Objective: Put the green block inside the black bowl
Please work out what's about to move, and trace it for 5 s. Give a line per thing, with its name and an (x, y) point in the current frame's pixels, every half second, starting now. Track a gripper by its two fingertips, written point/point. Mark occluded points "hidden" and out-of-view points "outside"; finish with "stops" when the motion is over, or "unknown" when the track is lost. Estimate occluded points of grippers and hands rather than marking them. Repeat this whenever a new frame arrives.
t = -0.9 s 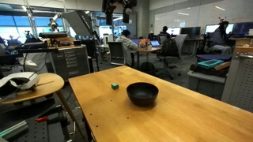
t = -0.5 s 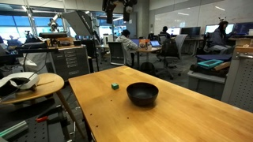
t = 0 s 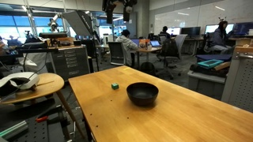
gripper: (126, 20)/(110, 23) (133, 24)/(117, 28) (134, 36)/(121, 38) (136, 47)/(126, 47) (132, 60)/(125, 58) (124, 67)/(119, 64) (120, 73)/(115, 70) (115, 81)/(111, 77) (114, 85)/(110, 81) (115, 87)/(111, 83) (115, 87)/(112, 84)

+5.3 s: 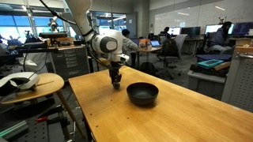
green block: (117, 86) (121, 79) (128, 74) (135, 74) (141, 79) (142, 87) (141, 93) (140, 96) (139, 98) stops
gripper: (116, 86)/(113, 84) (120, 80)/(117, 77) (128, 75)/(125, 73) (135, 74)/(132, 72) (141, 80)/(138, 77) (141, 90)/(138, 86) (140, 94)/(136, 90) (142, 96)/(138, 92) (145, 96)/(139, 88) (148, 91)/(140, 84) (148, 83)/(140, 76)

